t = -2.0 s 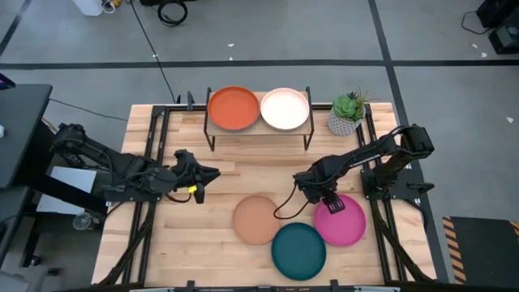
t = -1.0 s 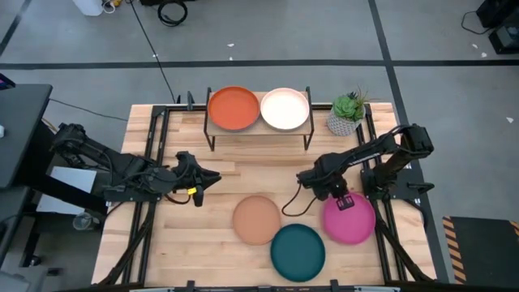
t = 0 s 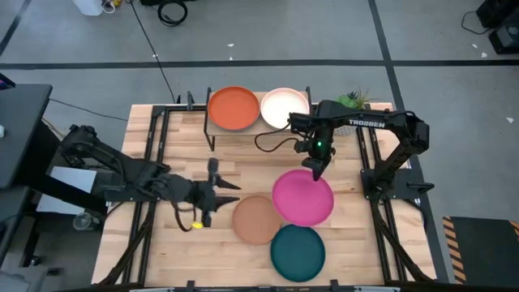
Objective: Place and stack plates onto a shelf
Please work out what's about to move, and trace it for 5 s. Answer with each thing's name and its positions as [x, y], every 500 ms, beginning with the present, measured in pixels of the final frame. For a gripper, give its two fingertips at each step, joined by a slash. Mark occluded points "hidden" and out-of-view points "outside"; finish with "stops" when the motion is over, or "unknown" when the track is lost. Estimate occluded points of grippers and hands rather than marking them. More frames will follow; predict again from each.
pink plate: [302, 197] [294, 198] [292, 200] [290, 202] [291, 197] [285, 170] [266, 146] [247, 122] [234, 108] stops
robot's left gripper: [240, 189]/[239, 198] [264, 189]/[262, 198] [272, 191]/[269, 195] [269, 198]/[268, 199] [269, 196]/[268, 198] [266, 175]/[265, 177] [244, 128]/[243, 130] [229, 114]/[228, 117] [229, 120]/[229, 124] [228, 119]/[230, 128] [239, 154]/[239, 161]
robot's right gripper: [315, 181]/[316, 181] [308, 184]/[308, 184] [305, 187]/[306, 187] [303, 187]/[304, 186] [299, 169]/[302, 170] [312, 131]/[313, 132] [328, 123]/[329, 123] [327, 126]/[328, 125] [326, 124]/[326, 123] [323, 120]/[324, 118] [310, 130]/[311, 127]

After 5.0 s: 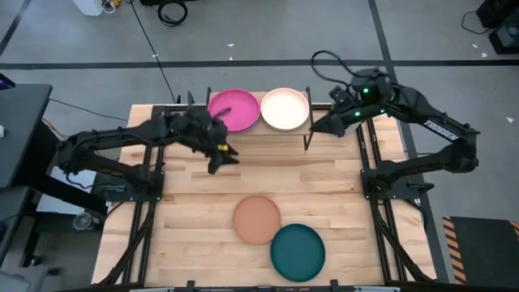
peach plate: [256, 220] [256, 220] [256, 220] [256, 220] [257, 218] [258, 212] [264, 197] [271, 170] [277, 132] [281, 106] [284, 102]
robot's left gripper: [239, 154]/[239, 161] [230, 187]/[233, 193] [231, 202]/[235, 207] [233, 203]/[239, 206] [236, 206]/[238, 207] [240, 199]/[240, 199] [246, 180]/[246, 180] [255, 151]/[255, 151] [260, 112]/[260, 112] [262, 92]/[262, 92] [265, 89]/[265, 89]
robot's right gripper: [310, 130]/[311, 127] [297, 146]/[300, 141] [289, 170]/[291, 164] [293, 184]/[295, 177] [295, 179]/[297, 172] [296, 180]/[298, 174] [286, 166]/[289, 161] [300, 137]/[303, 132] [303, 130]/[306, 125] [301, 130]/[304, 125] [304, 123]/[307, 117]

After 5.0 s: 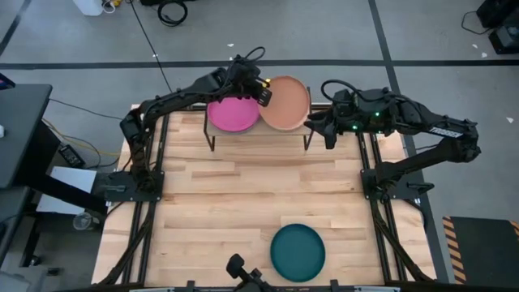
dark teal plate: [298, 252] [298, 252] [298, 252] [298, 252] [298, 252] [298, 252] [298, 252] [298, 252] [296, 250] [291, 237] [282, 216]
robot's left gripper: [265, 89]/[265, 89] [265, 92]/[265, 92] [265, 92]/[267, 93] [269, 85]/[272, 88] [271, 141]/[271, 146] [258, 179]/[259, 184] [232, 188]/[234, 193] [226, 191]/[228, 195] [225, 190]/[227, 195] [231, 195]/[233, 199] [236, 195]/[238, 198]
robot's right gripper: [304, 123]/[307, 117] [305, 123]/[309, 117] [305, 123]/[309, 117] [307, 131]/[310, 125] [311, 150]/[314, 144] [305, 191]/[308, 184] [308, 221]/[310, 213] [310, 236]/[313, 229] [315, 238]/[317, 232] [315, 235]/[315, 235] [299, 195]/[300, 194]

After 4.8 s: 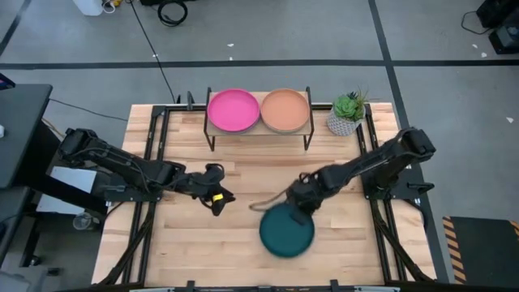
dark teal plate: [287, 230] [274, 196] [267, 188] [264, 188] [266, 187] [263, 186] [259, 149] [248, 133] [236, 117] [228, 105] [230, 107]
robot's left gripper: [233, 196]/[235, 199] [240, 185]/[244, 190] [250, 181]/[254, 187] [252, 180]/[255, 184] [253, 180]/[255, 182] [255, 170]/[257, 171] [250, 130]/[250, 130] [224, 93]/[225, 92] [203, 86]/[206, 84] [215, 90]/[217, 88] [217, 91]/[222, 89]
robot's right gripper: [304, 215]/[305, 215] [296, 182]/[297, 182] [289, 179]/[290, 178] [287, 178]/[288, 178] [284, 177]/[288, 175] [306, 147]/[311, 146] [330, 125]/[333, 124] [319, 134]/[323, 132] [316, 132]/[320, 130] stops

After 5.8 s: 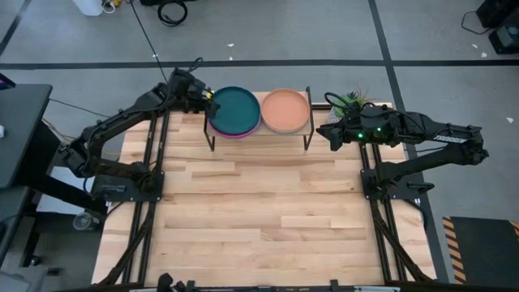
robot's left gripper: [213, 103]/[220, 106] [208, 93]/[216, 97] [233, 125]/[235, 137] [238, 148]/[238, 156] [235, 140]/[236, 148] [235, 139]/[236, 147] [240, 140]/[242, 146] [222, 143]/[224, 148] [206, 146]/[208, 150] [205, 155]/[206, 158] [204, 155]/[206, 159]
robot's right gripper: [316, 130]/[320, 128] [316, 130]/[320, 127] [316, 128]/[320, 125] [312, 132]/[316, 129] [311, 132]/[315, 130] [312, 132]/[315, 129] [317, 133]/[319, 130] [323, 141]/[324, 138] [329, 145]/[330, 144] stops

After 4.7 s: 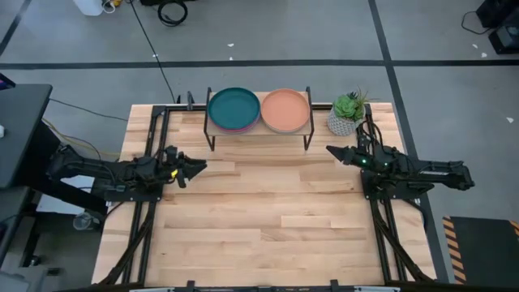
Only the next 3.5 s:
robot's left gripper: [206, 161]/[207, 164] [200, 149]/[204, 155] stops

